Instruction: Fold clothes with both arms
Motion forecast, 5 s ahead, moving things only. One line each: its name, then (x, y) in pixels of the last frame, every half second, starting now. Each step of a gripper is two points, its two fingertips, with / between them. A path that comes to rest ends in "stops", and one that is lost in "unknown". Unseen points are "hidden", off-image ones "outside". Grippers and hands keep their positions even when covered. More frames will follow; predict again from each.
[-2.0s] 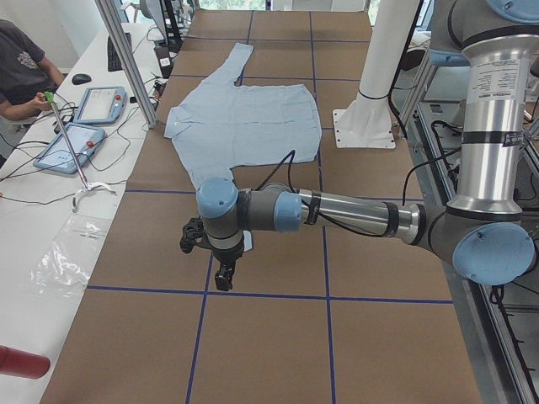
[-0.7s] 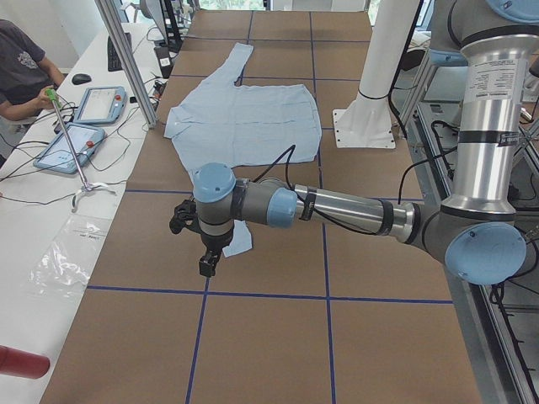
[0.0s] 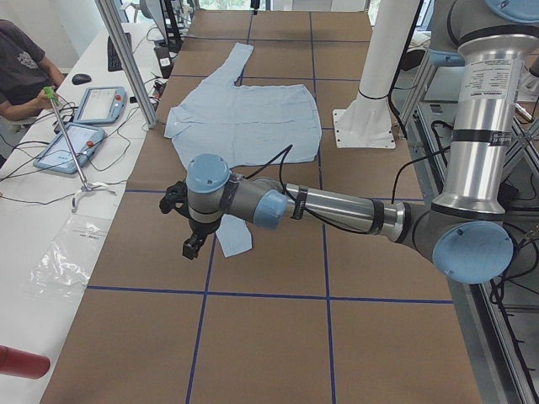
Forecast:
robot's left gripper: (195, 255)/(213, 231) (191, 250)/(209, 226) (189, 247)/(208, 224) (188, 246)/(208, 223) (188, 245)/(207, 222) (186, 243)/(206, 220) stops
robot's right gripper: (256, 16)/(253, 9) (250, 25)/(246, 19) (245, 31)/(240, 25) (242, 38)/(237, 31) (240, 41)/(235, 35) (240, 44)/(235, 38) (242, 47)/(237, 42) (242, 48)/(239, 45) (238, 47)/(237, 46) (236, 43)/(236, 43) (233, 45)/(233, 45)

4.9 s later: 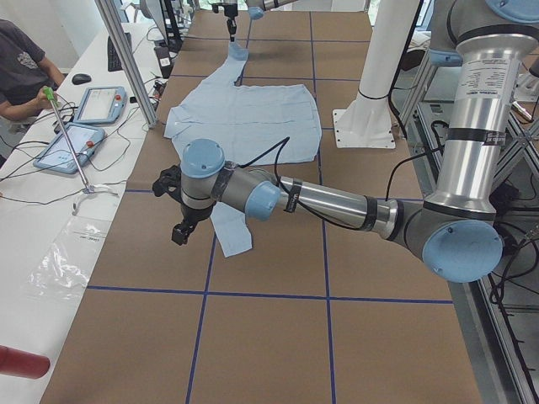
robot's left gripper: (184, 241)/(204, 218) (184, 245)/(204, 222) (183, 260)/(203, 236) (180, 267)/(200, 243) (179, 266)/(199, 242) (179, 266)/(199, 243) (179, 267)/(199, 243) (179, 267)/(199, 243) (179, 266)/(199, 242) (178, 263)/(198, 240) (177, 260)/(195, 235)
robot's right gripper: (233, 43)/(233, 43) (235, 62)/(235, 62) (226, 79)/(226, 79) (210, 83)/(210, 83) (207, 103)/(207, 103) (209, 110)/(209, 110) (219, 107)/(219, 107) (218, 117)/(218, 117) (211, 125)/(211, 125) (208, 133)/(208, 127) (209, 131)/(210, 122)

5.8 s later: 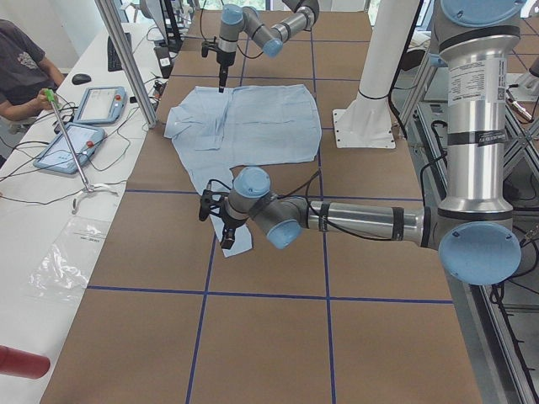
robot's left gripper: (221, 244)/(225, 219) (247, 239)/(245, 217) (251, 246)/(248, 227) (250, 252)/(246, 235) (249, 252)/(246, 238) (249, 251)/(246, 238) (250, 251)/(247, 238) (250, 251)/(248, 239) (250, 251)/(248, 240) (249, 250)/(248, 242) (248, 245)/(248, 245)
robot's right gripper: (221, 94)/(222, 84) (234, 66)/(232, 56) (236, 58)/(233, 49) stops

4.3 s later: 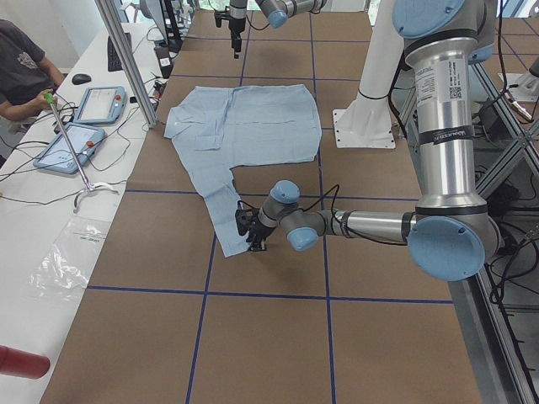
light blue shirt: (239, 140) (239, 139) (239, 138) (239, 137) (240, 133) (241, 129) (243, 127) stops
robot's left gripper: (250, 250)/(248, 242) (249, 248)/(248, 244) (247, 238)/(247, 238) (236, 201)/(236, 201) (215, 143)/(215, 143) (213, 108)/(213, 108) (217, 91)/(216, 91) (223, 86)/(223, 86) (228, 85)/(228, 85) (233, 91)/(233, 91) (241, 92)/(241, 91)
robot's right gripper: (237, 59)/(234, 50) (237, 59)/(234, 50) (237, 58)/(234, 49) (245, 56)/(243, 46) (257, 50)/(255, 40) (262, 45)/(259, 35) stops

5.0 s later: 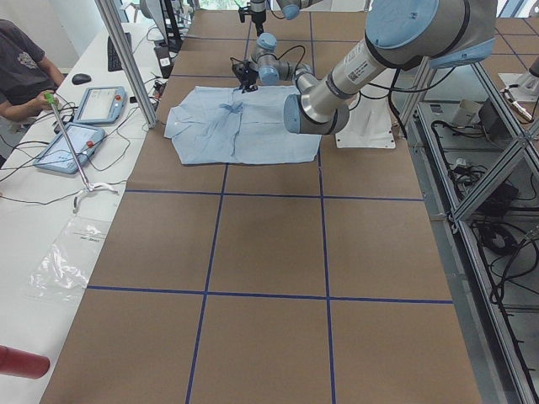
robot's left gripper: (242, 92)/(241, 91) (244, 95)/(239, 80) (243, 97)/(238, 81) (254, 116)/(251, 100) (267, 126)/(264, 110) (275, 126)/(272, 109) stops
robot's right gripper: (262, 47)/(260, 38) (259, 48)/(257, 38) (257, 51)/(255, 43) (264, 63)/(264, 55) (276, 72)/(276, 65) (291, 81)/(291, 73) (299, 87)/(299, 78) (301, 89)/(300, 82) stops

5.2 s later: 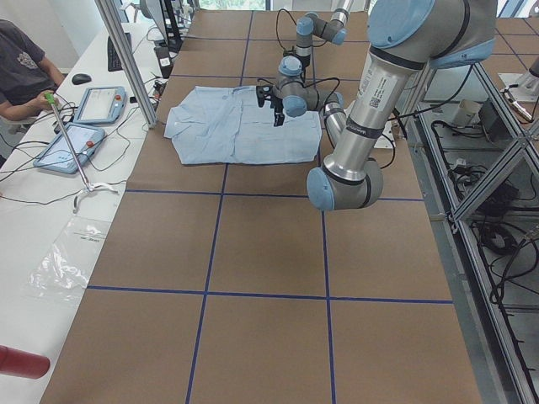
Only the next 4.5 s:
robot's left gripper: (275, 126)/(272, 109) (275, 127)/(272, 111) (285, 136)/(282, 119) (311, 152)/(307, 137) (313, 158)/(308, 146) (310, 161)/(306, 150) (309, 162)/(306, 153) (309, 161)/(307, 154) (308, 156)/(308, 156) (307, 153)/(307, 153)

